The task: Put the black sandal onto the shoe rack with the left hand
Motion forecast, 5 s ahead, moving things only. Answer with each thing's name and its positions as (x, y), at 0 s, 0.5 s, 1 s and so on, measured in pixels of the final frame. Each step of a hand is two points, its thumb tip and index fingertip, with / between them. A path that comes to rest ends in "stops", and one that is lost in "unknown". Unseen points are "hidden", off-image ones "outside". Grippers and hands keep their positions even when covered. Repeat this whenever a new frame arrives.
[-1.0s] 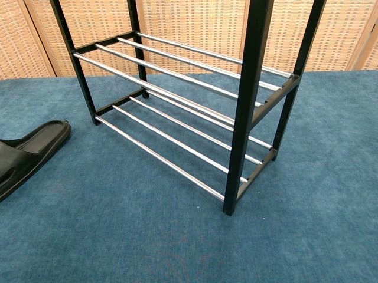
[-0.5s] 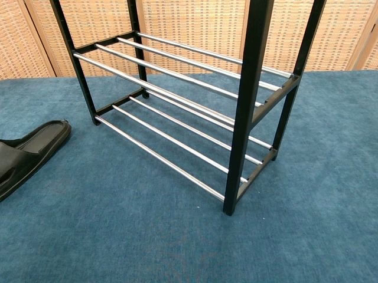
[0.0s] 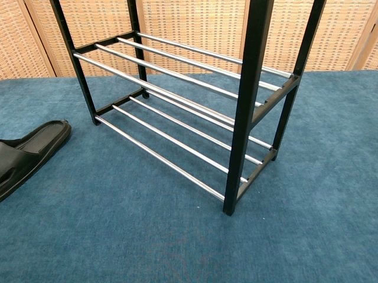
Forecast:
black sandal: (22, 160) (22, 160) (49, 164) (76, 166) (79, 166) (79, 166) (79, 166) (79, 166) (79, 166) (72, 161) (29, 136)
left robot hand: outside outside (6, 204)/(37, 169) (21, 199)/(54, 163) (14, 172)/(39, 130) (1, 159)/(27, 110) (10, 167)/(61, 122) (25, 170)/(74, 128) (33, 177)/(79, 137) (37, 182)/(75, 142) outside

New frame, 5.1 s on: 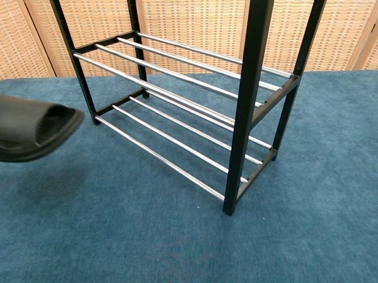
black sandal: (18, 129) (16, 76) (45, 41) (82, 35) (101, 33) (111, 33) (122, 31) (131, 40) stops
left robot hand: outside outside outside (54, 74)/(59, 27) (78, 69)/(74, 27) (93, 65)/(84, 28) (104, 62)/(96, 26) (100, 41)/(103, 19) (94, 38)/(104, 13) (55, 20)/(70, 4) (20, 2)/(35, 0)

